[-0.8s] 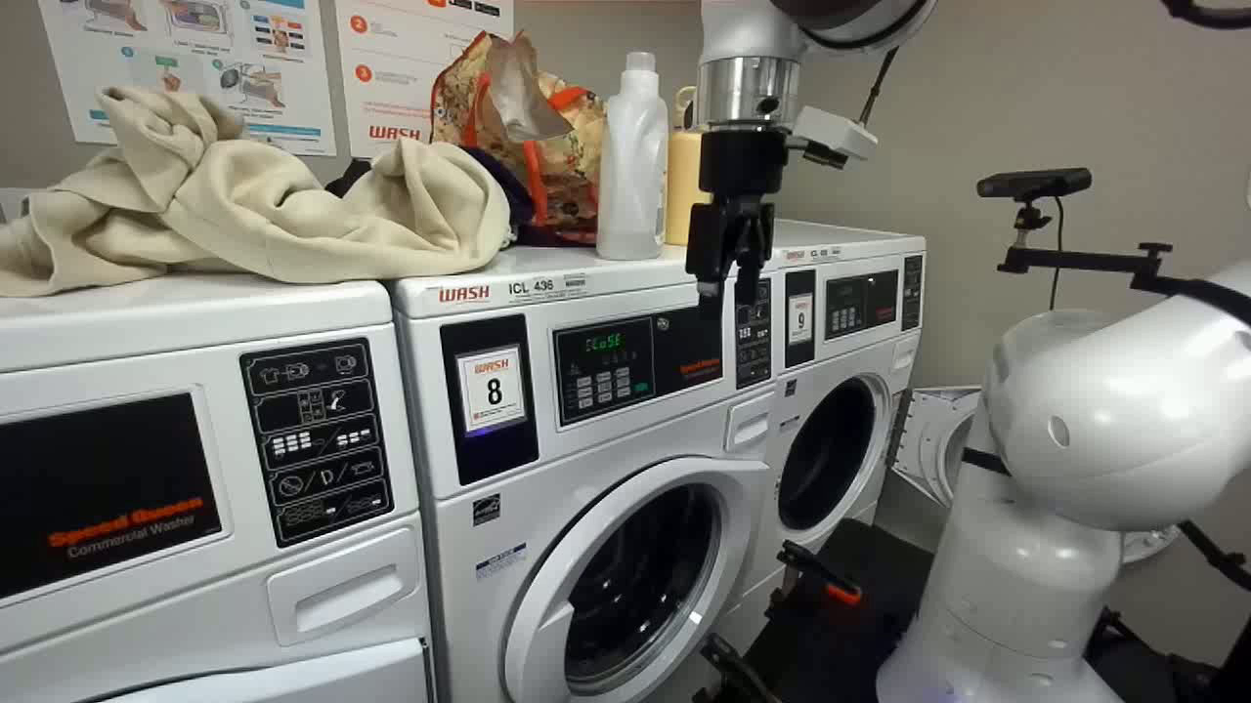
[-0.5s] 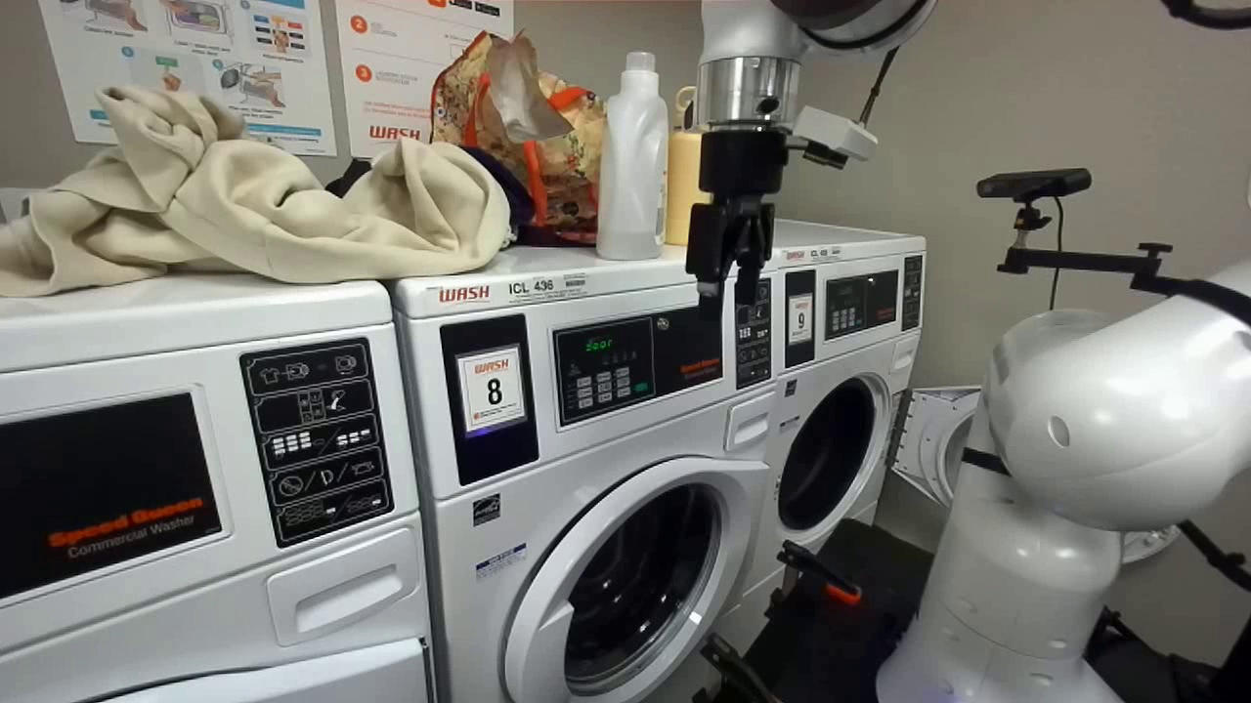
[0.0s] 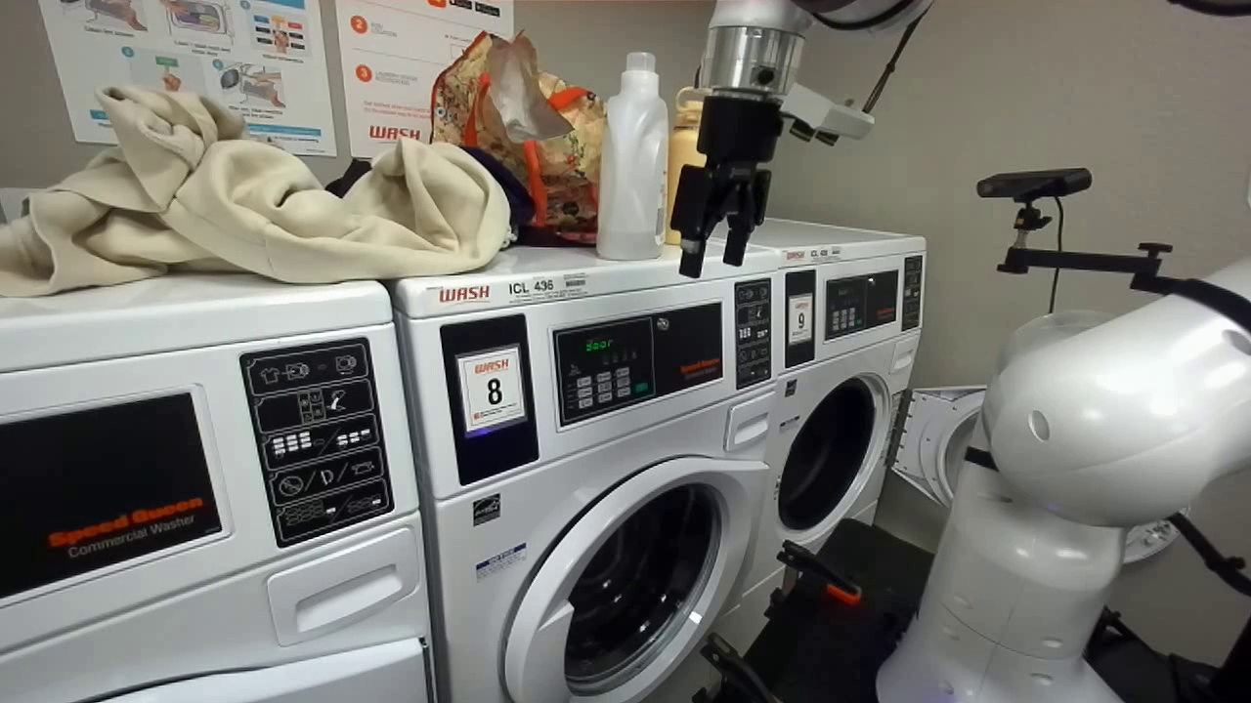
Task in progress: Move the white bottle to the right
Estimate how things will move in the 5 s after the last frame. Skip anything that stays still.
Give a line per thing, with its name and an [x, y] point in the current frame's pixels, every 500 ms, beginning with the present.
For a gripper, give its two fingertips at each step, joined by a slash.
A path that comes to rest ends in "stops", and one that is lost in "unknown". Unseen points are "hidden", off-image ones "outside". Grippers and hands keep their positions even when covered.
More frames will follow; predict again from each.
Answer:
white plastic bottle: [631, 162] [631, 162] [631, 162] [631, 162] [631, 162] [631, 162] [630, 162] [625, 162] [620, 162] [612, 162] [605, 162]
gripper: [727, 264]/[688, 275] [738, 201]/[701, 209] [704, 172]/[676, 178] [659, 183]/[635, 187] [649, 176]/[625, 178] [639, 179]/[616, 180] [635, 171]/[618, 170] [623, 154]/[613, 149] [614, 154]/[612, 146] [609, 160]/[606, 156] [609, 166]/[608, 164]

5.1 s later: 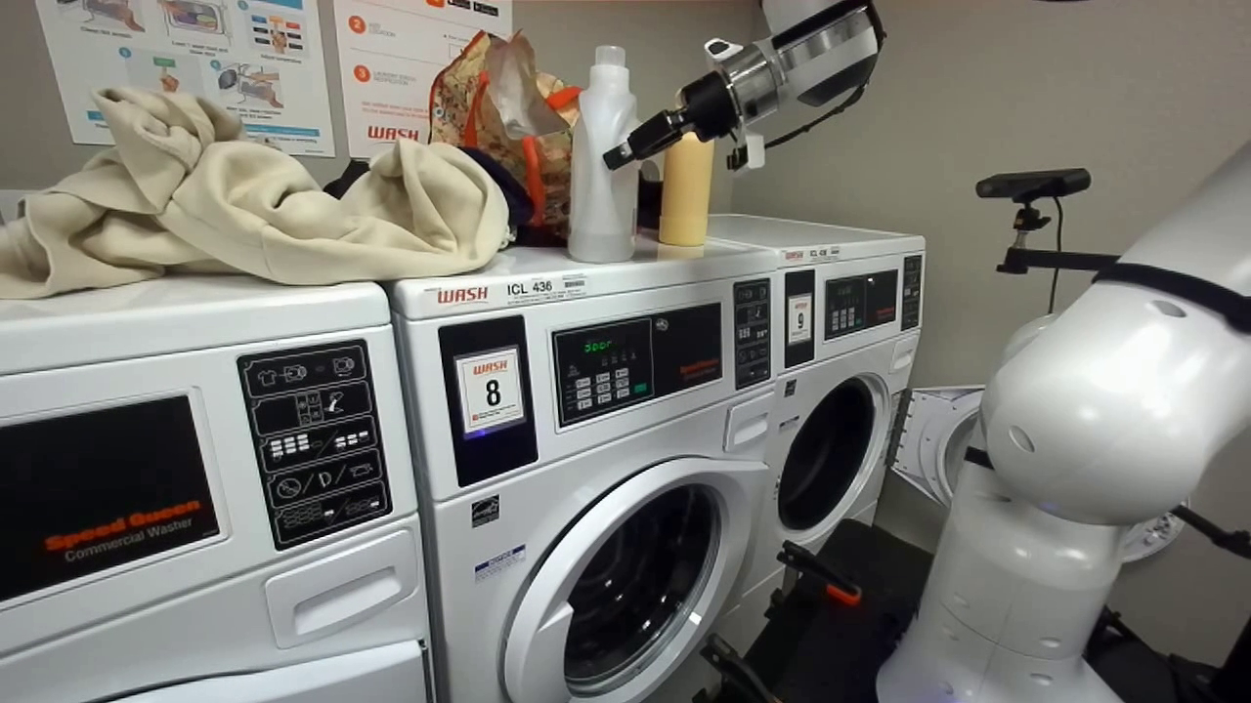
white plastic bottle: [604, 162] [625, 162] [647, 162] [679, 165] [711, 167] [728, 168] [737, 168] stops
gripper: [609, 166]/[608, 164] [612, 165]/[610, 163] [644, 158]/[640, 155] [674, 164]/[668, 162] [694, 167]/[687, 166] [721, 169]/[714, 168] [719, 170]/[712, 170] [724, 172]/[717, 173] [737, 185]/[721, 190] [742, 175]/[722, 182] [756, 152]/[733, 160]

